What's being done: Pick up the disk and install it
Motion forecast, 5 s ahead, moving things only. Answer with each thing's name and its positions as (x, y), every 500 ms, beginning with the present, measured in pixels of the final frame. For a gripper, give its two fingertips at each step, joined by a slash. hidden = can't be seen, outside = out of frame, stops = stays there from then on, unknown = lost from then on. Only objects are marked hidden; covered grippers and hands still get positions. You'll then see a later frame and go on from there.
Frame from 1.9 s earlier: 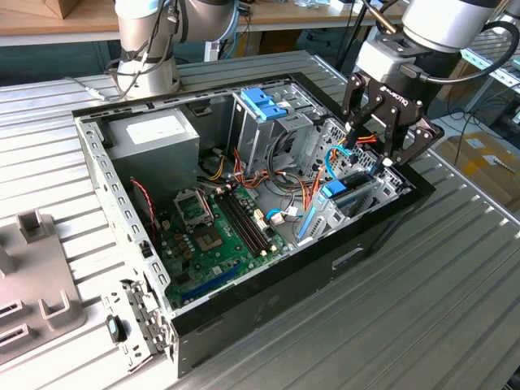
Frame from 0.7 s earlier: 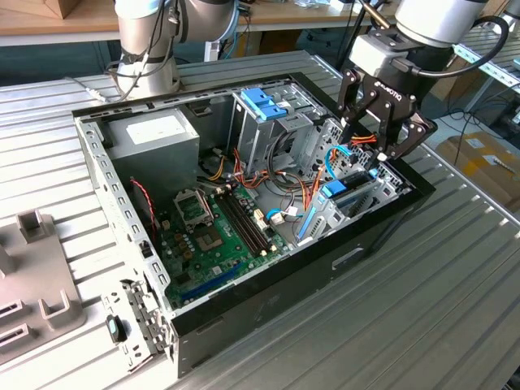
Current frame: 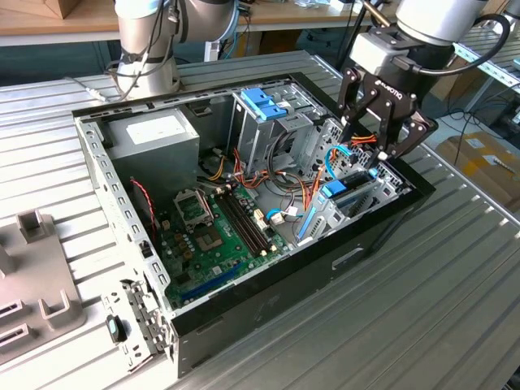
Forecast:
gripper: (347, 140)/(372, 163) (348, 140)/(372, 163) (348, 142)/(373, 165) (350, 144)/(374, 167) (351, 145)/(375, 167) (350, 147)/(374, 170) (351, 148)/(374, 170) (352, 151)/(372, 169) (357, 156)/(366, 165) (360, 160)/(363, 162) (360, 160)/(363, 162)

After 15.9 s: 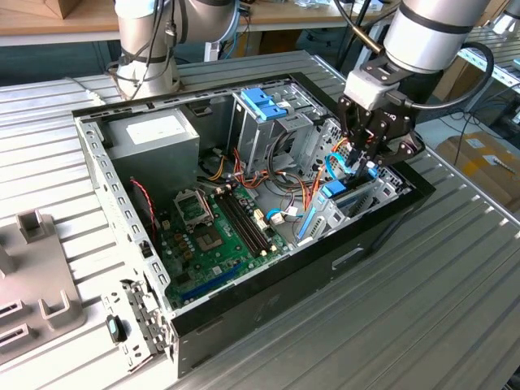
gripper: (354, 162)/(363, 170) (356, 161)/(365, 170) (358, 161)/(367, 169) (359, 160)/(369, 168) (360, 160)/(369, 168) (360, 160)/(369, 168) (361, 158)/(370, 167) (363, 155)/(372, 163) (364, 152)/(374, 161) stops

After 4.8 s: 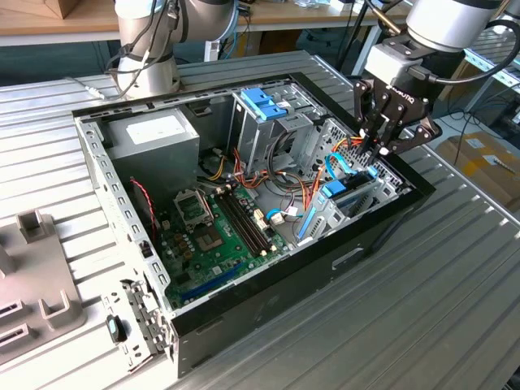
gripper: (366, 150)/(375, 158) (366, 150)/(375, 158) (366, 150)/(375, 158) (362, 146)/(371, 155) (360, 145)/(369, 153) (359, 143)/(368, 151) (358, 143)/(368, 151) (358, 143)/(367, 151) (357, 142)/(367, 150) (356, 140)/(366, 148) (354, 138)/(363, 146)

